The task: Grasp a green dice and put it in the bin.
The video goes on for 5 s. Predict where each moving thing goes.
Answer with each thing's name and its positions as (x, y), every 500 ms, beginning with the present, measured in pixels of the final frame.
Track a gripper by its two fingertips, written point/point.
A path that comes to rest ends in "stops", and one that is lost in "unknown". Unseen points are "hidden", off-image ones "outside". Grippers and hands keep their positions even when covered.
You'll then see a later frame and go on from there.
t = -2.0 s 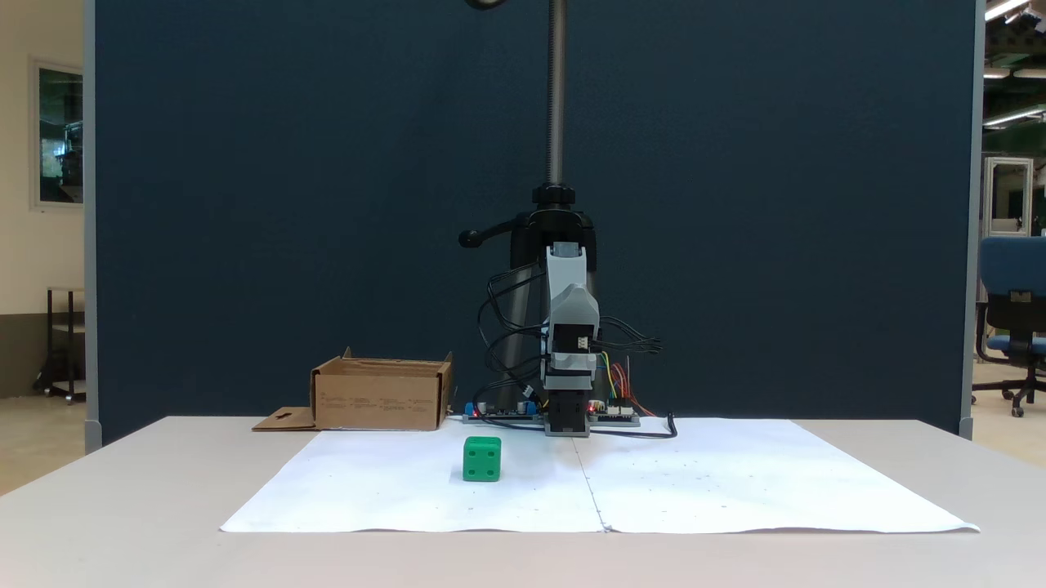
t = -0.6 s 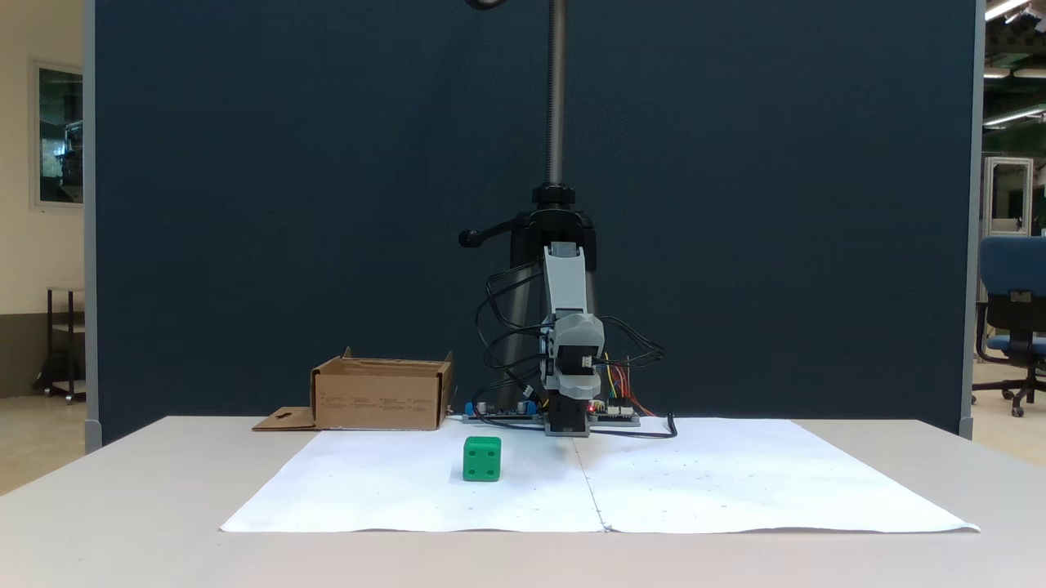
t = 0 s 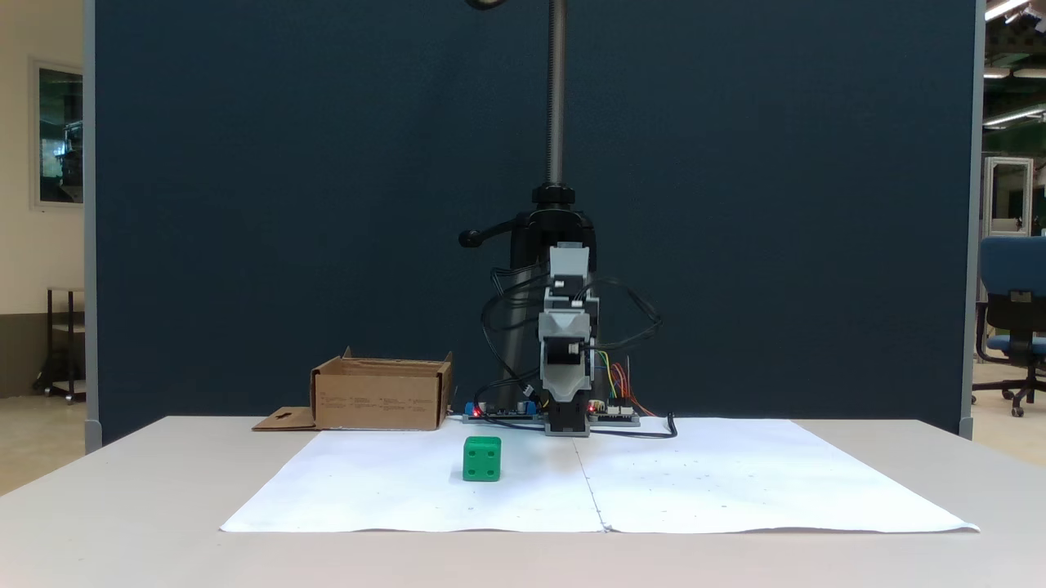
gripper: (572, 309)/(572, 362) (541, 312)/(547, 350) (499, 356)/(508, 376) (474, 341)/(477, 363) (472, 377)/(474, 390) (476, 389)/(477, 395) (476, 407)/(487, 410) (474, 430)/(487, 428) (473, 456)/(484, 448) (463, 474)/(471, 465) (463, 479)/(471, 469)

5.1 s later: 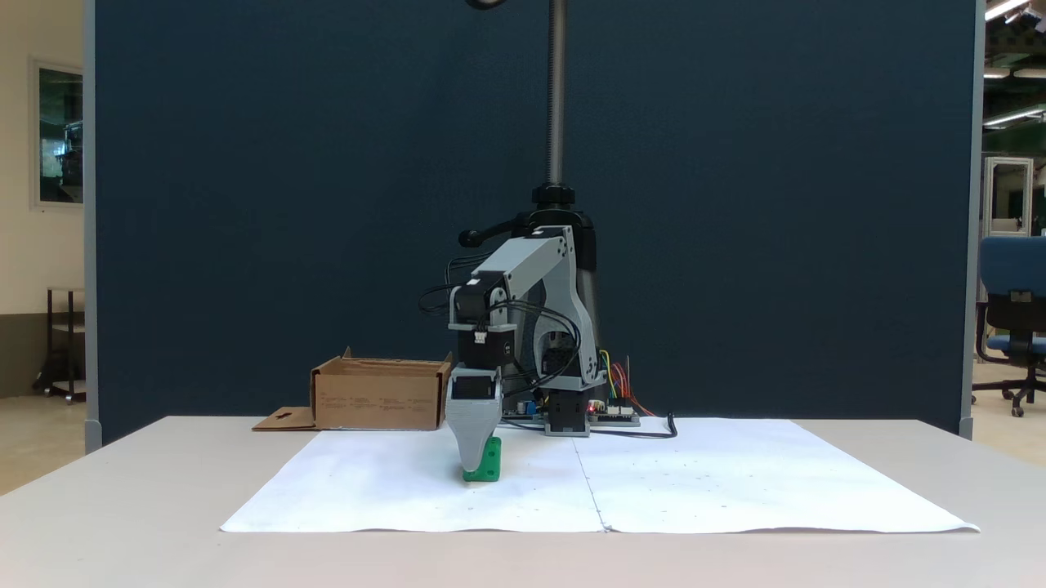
green dice: (481, 459) (481, 459) (481, 459) (482, 459) (482, 459) (482, 459) (471, 459) (435, 427) (384, 343) (374, 339) (374, 348)
gripper: (464, 482)/(471, 471) (470, 490)/(476, 478) (467, 494)/(473, 482) (462, 492)/(468, 484) (465, 493)/(470, 485) (475, 494)/(478, 486) (460, 494)/(465, 489) (407, 443)/(419, 449) (340, 318)/(356, 335) (336, 305)/(352, 320) (334, 340)/(352, 352)

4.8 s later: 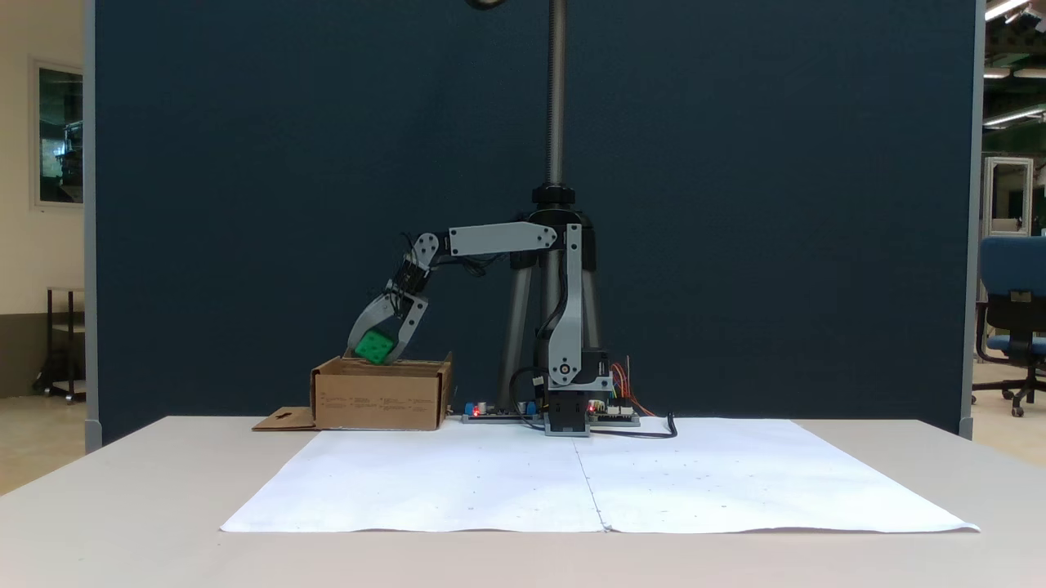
gripper: (334, 334)/(352, 346) (332, 339)/(352, 352) (318, 319)/(353, 345) (322, 214)/(345, 261) (502, 189)/(507, 249) (603, 301)/(598, 352) (591, 342)/(587, 392) (586, 328)/(584, 381) (587, 275)/(587, 328) stops

